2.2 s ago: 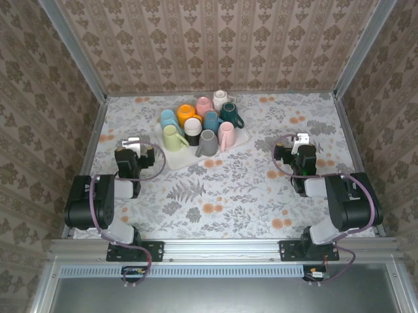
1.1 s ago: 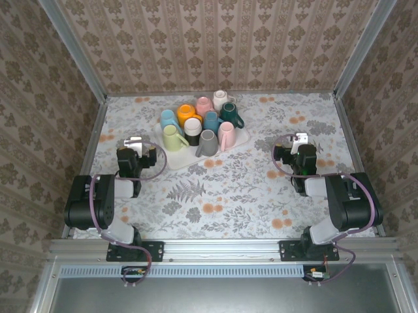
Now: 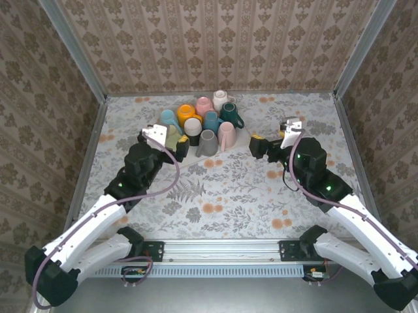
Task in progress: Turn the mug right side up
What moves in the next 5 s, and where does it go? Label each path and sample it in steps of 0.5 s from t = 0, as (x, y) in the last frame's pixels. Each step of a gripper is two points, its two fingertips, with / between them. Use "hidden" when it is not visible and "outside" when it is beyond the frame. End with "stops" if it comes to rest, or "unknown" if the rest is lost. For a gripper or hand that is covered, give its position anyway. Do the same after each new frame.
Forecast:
gray mug: (208, 143) (208, 143) (208, 143) (208, 143) (209, 143) (209, 143) (209, 142) (203, 138) (195, 130) (209, 111) (211, 107)
robot's left gripper: (157, 130)/(183, 136) (179, 141)/(198, 151) (198, 142)/(208, 148) (197, 148)/(205, 153) (198, 147)/(201, 149) (198, 147)/(202, 149) (200, 147)/(201, 148) (196, 148)/(198, 149) (187, 141)/(188, 141) (205, 121)/(206, 121) (208, 119)/(209, 120)
robot's right gripper: (254, 135)/(279, 130) (246, 160)/(267, 157) (247, 168)/(266, 163) (249, 170)/(267, 163) (249, 171)/(266, 165) (250, 172)/(266, 167) (250, 172)/(266, 168) (251, 171)/(267, 167) (247, 170)/(261, 167) (228, 145)/(234, 147) (221, 131)/(226, 132)

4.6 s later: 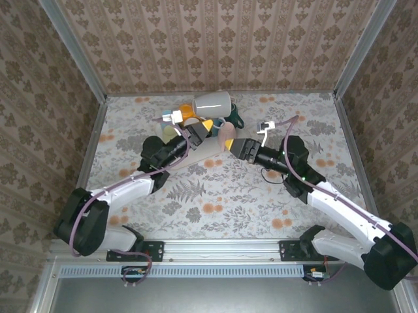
gray mug: (212, 107) (210, 107) (208, 109) (223, 118) (234, 125) hidden hidden hidden hidden hidden hidden
robot's left gripper: (209, 121)/(210, 121) (207, 121)/(207, 121) (206, 127)/(206, 127) (191, 132)/(197, 139) (171, 136)/(188, 143) (167, 134)/(187, 140) (168, 136)/(187, 142) (168, 137)/(188, 143) (169, 137)/(189, 144) (170, 138)/(190, 144) (173, 141)/(193, 147)
robot's right gripper: (226, 142)/(232, 144) (219, 129)/(223, 130) (216, 124)/(217, 124) (220, 130)/(220, 130) (248, 146)/(251, 145) (260, 164)/(263, 162) (275, 172)/(278, 171) (272, 165)/(275, 164) (267, 156)/(270, 156) (261, 156)/(272, 153) (262, 147)/(278, 144)

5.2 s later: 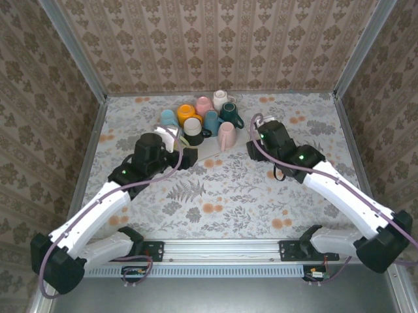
tall pale pink mug: (227, 136) (227, 136) (227, 136) (227, 136) (226, 135) (220, 133) (216, 121) (212, 118) stops
robot's left gripper: (176, 144)/(195, 150) (204, 137)/(221, 144) (215, 137)/(228, 143) (218, 139)/(227, 142) (219, 142)/(222, 143) (213, 143)/(215, 144) (209, 131)/(212, 132) (212, 132)/(214, 133) (209, 133)/(209, 134) (213, 136)/(213, 136) (214, 134)/(214, 134)
robot's right gripper: (253, 144)/(270, 139) (258, 163)/(272, 158) (264, 162)/(280, 158) (265, 163)/(280, 159) (265, 163)/(280, 159) (263, 165)/(278, 161) (251, 161)/(264, 158) (234, 148)/(243, 146) (223, 142)/(227, 142) (219, 138)/(221, 138) (218, 136)/(218, 136)

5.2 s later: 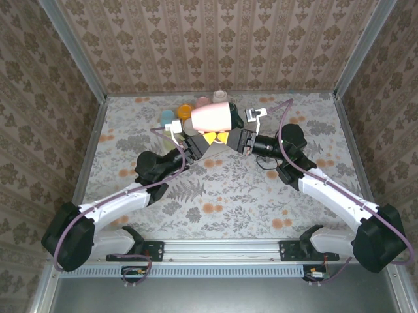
tall pale pink mug: (212, 119) (219, 126) (234, 148) hidden hidden hidden hidden hidden hidden (242, 152) (242, 152)
robot's left gripper: (215, 134)/(215, 135) (211, 138)/(213, 142) (166, 135)/(187, 133) (158, 143)/(181, 141) (158, 144)/(180, 140) (159, 143)/(181, 140) (160, 144)/(181, 140) (160, 144)/(181, 140) (159, 148)/(181, 144) (155, 146)/(174, 130) (161, 145)/(176, 128)
robot's right gripper: (218, 136)/(218, 136) (225, 143)/(226, 142) (239, 163)/(242, 162) (243, 163)/(246, 162) (244, 164)/(248, 163) (242, 164)/(245, 163) (244, 163)/(247, 162) (241, 162)/(250, 159) (243, 153)/(256, 150) (235, 156)/(247, 154) (238, 160)/(250, 158)

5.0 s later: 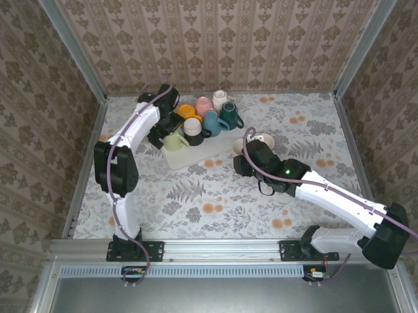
light green mug: (174, 140) (174, 140) (173, 141) (170, 141) (165, 139) (185, 110) (197, 116) (202, 122) (202, 122) (218, 136) (219, 144)
robot's left gripper: (161, 145)/(176, 128) (162, 144)/(176, 128) (162, 147)/(174, 131) (165, 146)/(175, 134) (157, 144)/(169, 131) (178, 114)/(185, 111) (193, 115)/(195, 120) (201, 121)/(201, 128) (200, 118)/(200, 128) (165, 119)/(178, 117) (153, 131)/(172, 127)
robot's right gripper: (238, 160)/(250, 158) (239, 164)/(252, 163) (238, 167)/(250, 166) (237, 168)/(248, 167) (238, 165)/(249, 163) (223, 158)/(233, 155) (215, 143)/(223, 141) (213, 136)/(217, 135) (212, 134)/(212, 134) (226, 147)/(228, 147) (219, 168)/(222, 167)

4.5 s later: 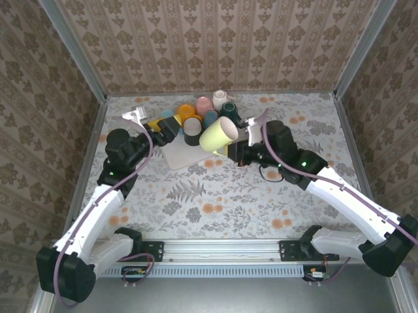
light green mug: (218, 136) (219, 144) (219, 151) (220, 158) stops
light blue mug: (170, 123) (170, 123) (170, 123) (170, 123) (170, 123) (170, 123) (170, 123) (170, 123) (169, 125) (169, 129) (168, 132)
robot's left gripper: (164, 119)/(178, 116) (153, 131)/(172, 127) (153, 131)/(172, 127) (153, 132)/(173, 128) (153, 133)/(173, 128) (150, 137)/(171, 131) (146, 127)/(167, 114) (156, 126)/(173, 112) (157, 125)/(172, 109) (159, 131)/(171, 117) (159, 137)/(170, 123)
robot's right gripper: (226, 148)/(228, 147) (219, 169)/(222, 167) (223, 169)/(225, 168) (225, 166)/(228, 165) (223, 165)/(231, 161) (222, 156)/(234, 151) (226, 157)/(240, 151) (233, 160)/(248, 154) (234, 162)/(250, 156) stops

